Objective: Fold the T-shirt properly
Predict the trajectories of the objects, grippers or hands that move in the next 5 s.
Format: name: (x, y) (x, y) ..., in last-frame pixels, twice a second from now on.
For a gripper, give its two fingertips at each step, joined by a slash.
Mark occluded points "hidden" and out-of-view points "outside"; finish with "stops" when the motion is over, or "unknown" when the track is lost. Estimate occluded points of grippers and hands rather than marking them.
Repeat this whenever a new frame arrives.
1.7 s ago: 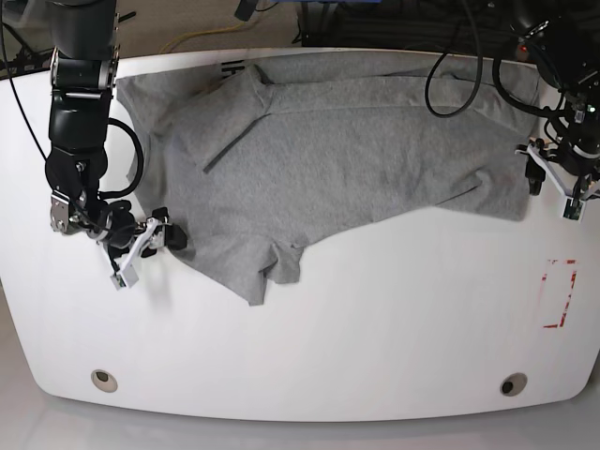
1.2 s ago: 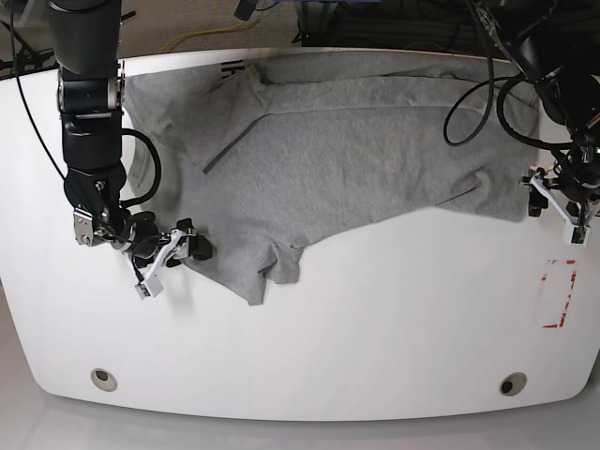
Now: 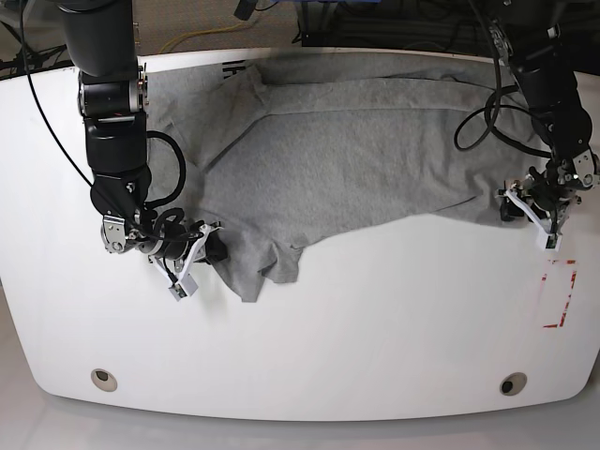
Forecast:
grey T-shirt: (308, 153) (309, 161) (311, 163) (314, 144) (310, 125) (305, 116) (305, 116) (305, 116) (305, 116) (306, 116) (310, 113)
robot's left gripper: (529, 224)/(508, 222) (527, 232)/(525, 231) (534, 229)/(532, 228) (533, 203)/(531, 203) (528, 175)/(526, 175) (538, 156)/(515, 149) (557, 193)/(524, 186) (536, 162)/(506, 152) (536, 159)/(505, 150) (526, 156)/(496, 146) (527, 153)/(497, 143)
robot's right gripper: (220, 255)/(217, 256) (206, 257)/(205, 257) (180, 260)/(179, 261) (149, 209)/(149, 209) (158, 138)/(157, 138) (168, 110)/(134, 121) (171, 157)/(139, 168) (190, 183)/(161, 192) (203, 182)/(180, 189) (190, 187)/(188, 188) (180, 136)/(178, 137)

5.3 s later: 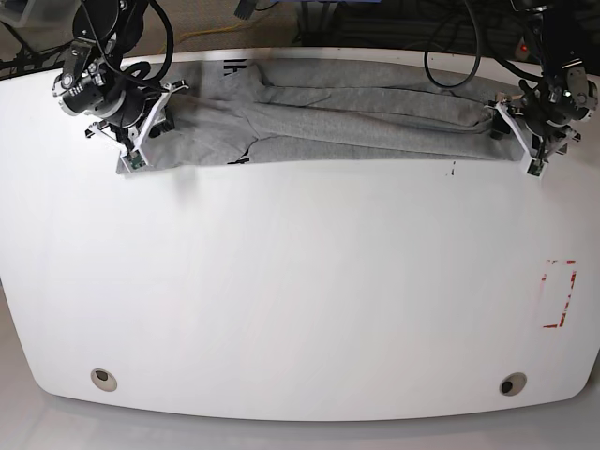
grey T-shirt: (310, 113) (310, 113) (310, 114) (310, 115) (310, 115) (305, 116) (283, 120) (265, 123) stops
robot's left gripper: (527, 154)/(497, 144) (530, 191)/(496, 182) (556, 160)/(521, 162) (550, 137)/(517, 141) (521, 143)/(515, 144) (504, 155)/(500, 154) (385, 150)/(381, 147) (326, 146)/(323, 143) (303, 152)/(281, 129) (362, 163)/(339, 140) (393, 137)/(378, 124)
robot's right gripper: (166, 126)/(155, 130) (195, 118)/(164, 129) (210, 112)/(186, 118) (211, 113)/(186, 119) (211, 113)/(186, 120) (211, 113)/(186, 120) (210, 118)/(185, 125) (211, 119)/(185, 126) (211, 120)/(185, 127) (210, 121)/(184, 129) (181, 141)/(151, 150)

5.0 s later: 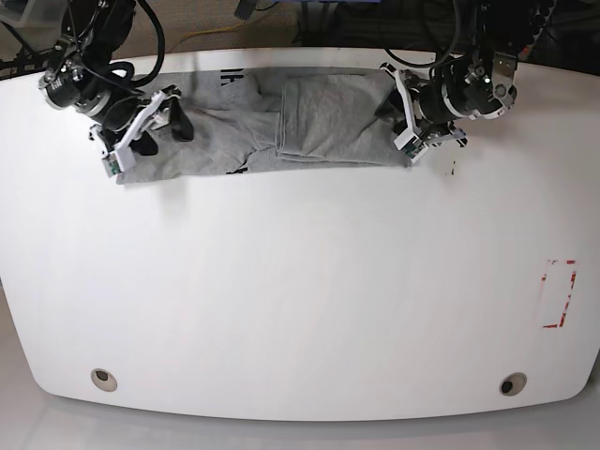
grey T-shirt: (263, 122) (263, 134) (268, 139) (265, 142) (250, 156) (260, 169) (292, 172) stops
robot's left gripper: (393, 137)/(378, 124) (395, 169)/(381, 158) (410, 179)/(396, 167) (409, 172)/(395, 160) (376, 170)/(361, 160) (348, 167)/(333, 158) (346, 165)/(331, 156) (380, 185)/(363, 174) (478, 175)/(460, 166) (444, 166)/(428, 154) (334, 149)/(320, 132)
robot's right gripper: (181, 141)/(151, 150) (129, 140)/(89, 136) (183, 124)/(148, 122) (181, 130)/(176, 130) (153, 152)/(149, 152) (235, 188)/(231, 190) (288, 176)/(275, 184) (326, 158)/(299, 180) (331, 153)/(303, 181) (285, 188)/(265, 200) (249, 239)/(235, 243)

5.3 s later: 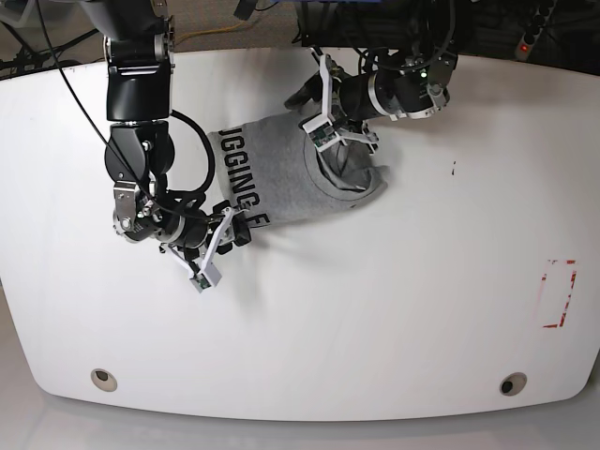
grey T-shirt: (294, 169) (300, 172) (306, 175) (319, 177) (332, 179) (332, 188) (445, 205) (565, 178) (572, 172) (579, 166) (581, 164)
robot's left gripper: (298, 127)/(287, 109) (321, 134)/(311, 118) (372, 188)/(361, 173) (392, 218)/(379, 202) (367, 205)/(341, 183) (348, 192)/(314, 176) (490, 197)/(455, 190) (596, 171)/(565, 164) outside/(591, 181) (491, 226)/(459, 212) (457, 166)/(422, 159)
robot's right gripper: (245, 240)/(229, 246) (235, 206)/(221, 215) (235, 158)/(220, 170) (295, 124)/(282, 137) (278, 132)/(263, 145) (236, 146)/(220, 157) (219, 151)/(202, 161) (223, 151)/(206, 160) (221, 148)/(204, 158) (222, 164)/(205, 175) (203, 139)/(185, 144)

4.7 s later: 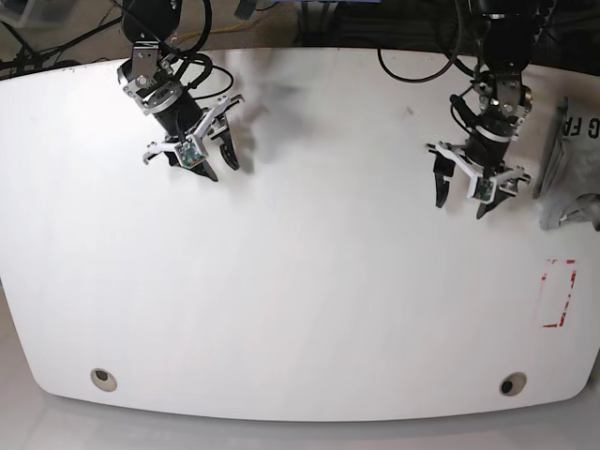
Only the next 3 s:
robot's left gripper: (475, 216)/(441, 206) (447, 119)/(412, 115) (430, 28)/(394, 22) outside outside (416, 7)/(399, 6) (422, 17)/(404, 15)
robot's right gripper: (225, 168)/(208, 177) (182, 116)/(164, 118) (184, 19)/(166, 23) outside outside (231, 11)/(218, 9) (229, 18)/(216, 16)

